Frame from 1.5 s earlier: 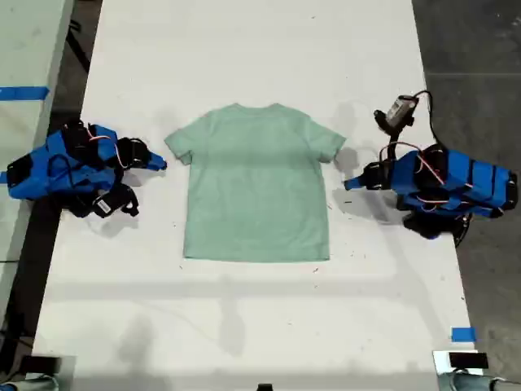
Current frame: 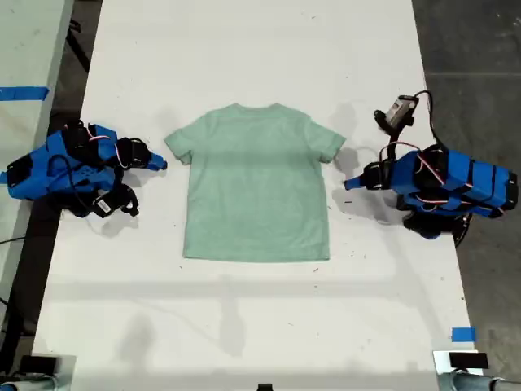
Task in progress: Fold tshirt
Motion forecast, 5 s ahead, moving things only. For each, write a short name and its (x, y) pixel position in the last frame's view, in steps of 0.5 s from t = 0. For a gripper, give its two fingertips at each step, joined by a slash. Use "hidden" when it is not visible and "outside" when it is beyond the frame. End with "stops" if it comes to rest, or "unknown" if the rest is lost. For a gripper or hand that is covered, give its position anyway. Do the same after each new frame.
mint green t-shirt: (256, 181) (256, 181) (256, 181) (256, 181) (256, 181) (256, 181) (256, 181) (260, 179) (268, 175) stops
left gripper: (166, 165)/(165, 168) (164, 161)/(162, 164) (161, 157)/(159, 161) (159, 153)/(156, 157) (158, 138)/(154, 140) (160, 131)/(153, 132) (168, 137)/(153, 136) (173, 140)/(153, 138) (174, 140)/(153, 138) (176, 141)/(155, 139) (179, 142)/(156, 140)
right gripper: (344, 183)/(346, 187) (344, 174)/(346, 177) (343, 164)/(345, 167) (343, 154)/(345, 157) (342, 130)/(345, 132) (337, 121)/(344, 122) (324, 138)/(342, 135) (324, 142)/(336, 140) (328, 131)/(332, 130) (314, 122)/(323, 122) (306, 129)/(323, 129)

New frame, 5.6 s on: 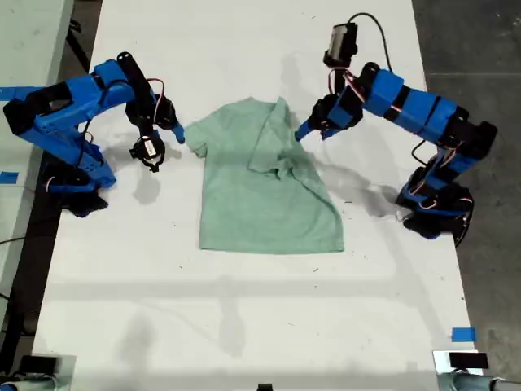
mint green t-shirt: (262, 180) (262, 180) (262, 180) (258, 178) (250, 176) (250, 176) (251, 178) (253, 180) (253, 180) (255, 180) (260, 181)
left gripper: (182, 143)/(158, 141) (189, 139)/(163, 137) (201, 138)/(177, 139) (199, 139)/(183, 141) (188, 139)/(183, 140) (202, 140)/(191, 141) (223, 142)/(203, 141) (244, 145)/(214, 142) (225, 178)/(191, 171) (222, 188)/(190, 183) (221, 188)/(190, 183)
right gripper: (296, 138)/(323, 138) (330, 144)/(352, 147) (335, 147)/(356, 150) (335, 147)/(355, 150) (335, 147)/(355, 150) (334, 149)/(355, 152) (332, 152)/(354, 154) (331, 154)/(353, 156) (317, 185)/(338, 182) (316, 204)/(332, 200) (323, 204)/(327, 203)

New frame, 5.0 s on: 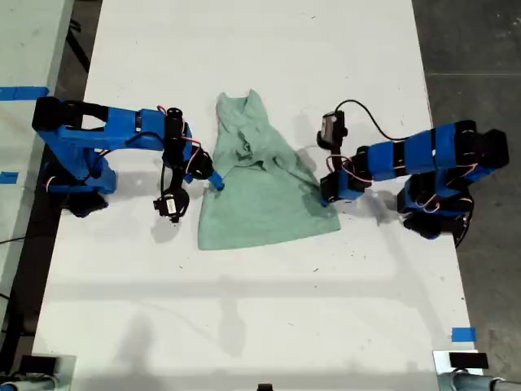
mint green t-shirt: (260, 181) (258, 179) (251, 178) (249, 178) (248, 178) (247, 177) (238, 176) (229, 178) (236, 178) (244, 178) (245, 178)
left gripper: (221, 188)/(190, 183) (219, 188)/(188, 183) (219, 188)/(187, 183) (216, 190)/(185, 185) (217, 204)/(186, 199) (217, 213)/(194, 212) (203, 209)/(199, 209) (208, 195)/(202, 195) (220, 204)/(204, 200) (232, 212)/(206, 206) (232, 217)/(196, 210)
right gripper: (323, 204)/(327, 203) (307, 199)/(310, 198) (274, 209)/(278, 208) (262, 205)/(284, 202) (283, 193)/(313, 191) (292, 190)/(321, 189) (294, 193)/(322, 191) (297, 194)/(326, 194) (298, 197)/(326, 196) (298, 199)/(326, 198) (277, 213)/(308, 210)

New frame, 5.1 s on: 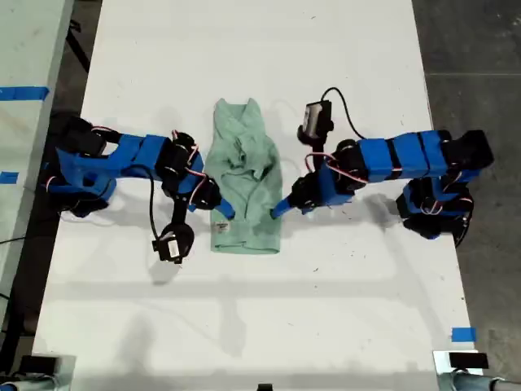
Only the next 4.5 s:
mint green t-shirt: (245, 178) (245, 178) (245, 178) (244, 178) (243, 177) (247, 191) (249, 169) (250, 159) stops
left gripper: (232, 218)/(194, 211) (225, 224)/(194, 217) (226, 225)/(202, 219) (227, 225)/(212, 222) (227, 225)/(223, 226) (223, 234)/(219, 235) (224, 181)/(221, 182) (212, 161)/(209, 163) (192, 164)/(189, 167) (172, 167)/(169, 170)
right gripper: (272, 216)/(303, 213) (264, 224)/(295, 219) (261, 231)/(286, 225) (264, 231)/(279, 226) (268, 228)/(272, 227) (274, 238)/(278, 237) (272, 181)/(276, 182) (287, 160)/(291, 161) (314, 161)/(319, 164) (341, 163)/(346, 166)

